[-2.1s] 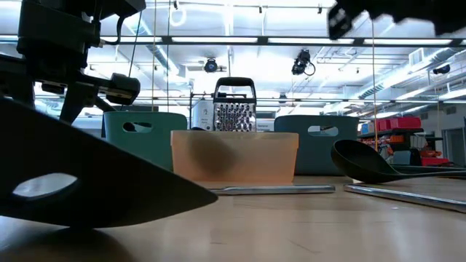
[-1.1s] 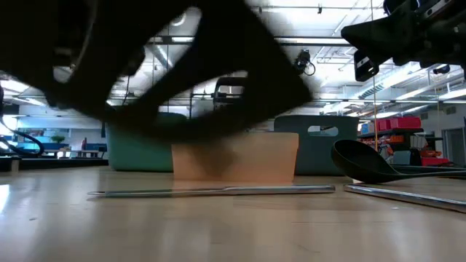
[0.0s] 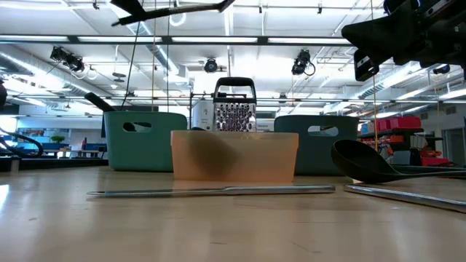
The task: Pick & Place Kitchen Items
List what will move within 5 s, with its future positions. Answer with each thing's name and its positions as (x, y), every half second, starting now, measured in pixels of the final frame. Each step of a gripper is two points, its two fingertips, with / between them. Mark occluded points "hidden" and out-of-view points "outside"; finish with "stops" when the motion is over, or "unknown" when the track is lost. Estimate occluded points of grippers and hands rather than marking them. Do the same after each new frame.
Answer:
black slotted spatula: (178, 10) (149, 63) (150, 91) (142, 102) (134, 114) (131, 122) (129, 123) stops
robot's left gripper: (146, 20)/(148, 20) (115, 46)/(114, 48) (116, 66)/(115, 68) (111, 61)/(110, 62) (87, 75)/(85, 77) (92, 84)/(88, 85) (101, 91)/(96, 92) (108, 82)/(98, 86) (122, 39)/(119, 42) outside outside
robot's right gripper: (342, 32)/(342, 33) (342, 32)/(342, 33) (342, 32)/(342, 33) (342, 35)/(342, 36) (342, 35)/(342, 36) (339, 38)/(338, 39) (339, 40)/(338, 40) (339, 42)/(338, 43) (339, 42)/(338, 43) (339, 41)/(338, 42) (339, 37)/(338, 38)

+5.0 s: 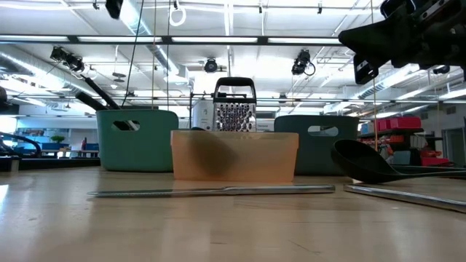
robot's left gripper: outside (147, 7)/(147, 7) (134, 29)/(134, 29) (129, 40)/(129, 40) (126, 35)/(125, 35) (126, 35)/(125, 35) (126, 35)/(125, 35) (123, 28)/(123, 28) stops
robot's right gripper: (339, 37)/(338, 38) (340, 34)/(339, 35) (340, 34)/(339, 35) (340, 36)/(339, 37) (314, 56)/(313, 57) (283, 64)/(273, 72) (289, 143)/(268, 145) (285, 192)/(269, 182) (269, 169)/(253, 164) (271, 187)/(258, 180) (278, 193)/(266, 187)

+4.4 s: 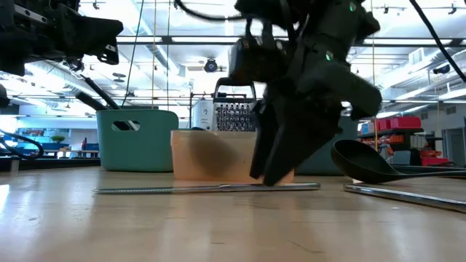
silver serrated knife: (209, 188) (210, 189) (212, 189) (213, 189) (215, 190) (216, 191) (218, 192) (218, 192) (218, 192) (217, 193) (230, 193)
black serving spoon: (213, 151) (216, 149) (219, 148) (222, 146) stops
robot's right gripper: (271, 183)/(257, 177) (277, 193)/(264, 186) (282, 212)/(276, 208) (285, 210)/(279, 207) (306, 217)/(297, 214) (295, 212)/(288, 207) (303, 216)/(296, 213) (295, 186)/(290, 185) (288, 164)/(285, 164) (323, 195)/(300, 189) (351, 215)/(329, 210)

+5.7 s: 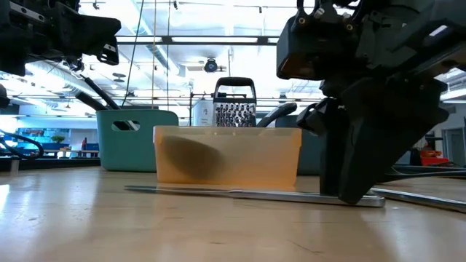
silver serrated knife: (258, 195) (250, 202) (242, 206) (196, 207) (167, 215) (165, 218) (165, 218) (165, 218) (166, 216) (155, 209) (134, 197)
robot's left gripper: (120, 25)/(119, 24) (120, 25)/(119, 24) (120, 25)/(119, 24) outside outside (172, 56)/(162, 40) (186, 68)/(176, 32) (290, 116)/(296, 83) (234, 181)/(234, 180) (200, 208)/(199, 208) (72, 214)/(68, 214)
robot's right gripper: (366, 220)/(344, 217) (385, 237)/(370, 233) (375, 233)/(371, 232) (323, 174)/(315, 173) (300, 120)/(291, 121) (302, 32)/(294, 38) outside outside outside outside outside

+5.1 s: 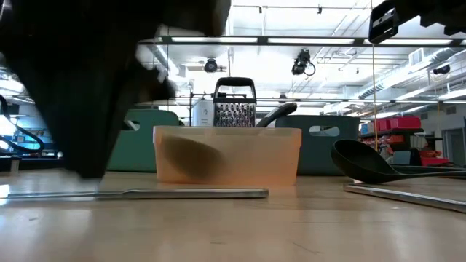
silver serrated knife: (128, 194) (128, 194) (128, 194) (128, 194) (130, 194) (132, 193) (135, 192) (138, 192) (141, 193) (146, 193) (156, 194)
robot's left gripper: (85, 178)/(81, 177) (190, 159)/(188, 159) (182, 172)/(179, 174) (174, 205)/(169, 214) (165, 226)/(163, 229) (180, 206)/(179, 208) (181, 202)/(179, 204) (179, 205)/(178, 208) (183, 216)/(181, 218) (188, 215)/(187, 218) (198, 214)/(197, 217)
robot's right gripper: outside outside outside outside outside outside outside (379, 37)/(376, 39) (376, 61)/(371, 64) (362, 125)/(334, 136) (321, 187)/(302, 183)

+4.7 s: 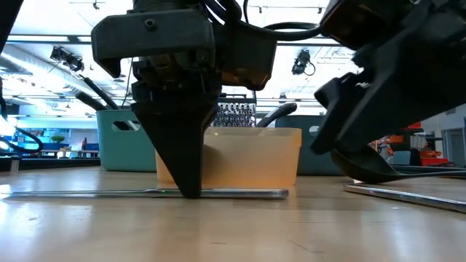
silver serrated knife: (148, 194) (161, 195) (170, 195) (175, 195) (183, 189) (189, 187) (195, 185) (195, 180) (194, 178) hidden hidden
robot's left gripper: (190, 215)/(188, 218) (206, 214)/(206, 217) (220, 213)/(220, 215) (227, 211)/(227, 214) (237, 208)/(238, 212) (232, 211)/(233, 213) (232, 210)/(232, 212) (237, 201)/(238, 203) (233, 181)/(233, 182) (257, 36)/(258, 32) outside
robot's right gripper: (339, 146)/(313, 151) (308, 199)/(295, 194) (309, 210)/(298, 205) (310, 199)/(303, 197) (306, 182)/(299, 180) (300, 171)/(294, 170) (308, 170)/(296, 168) (332, 56)/(318, 65) outside outside outside

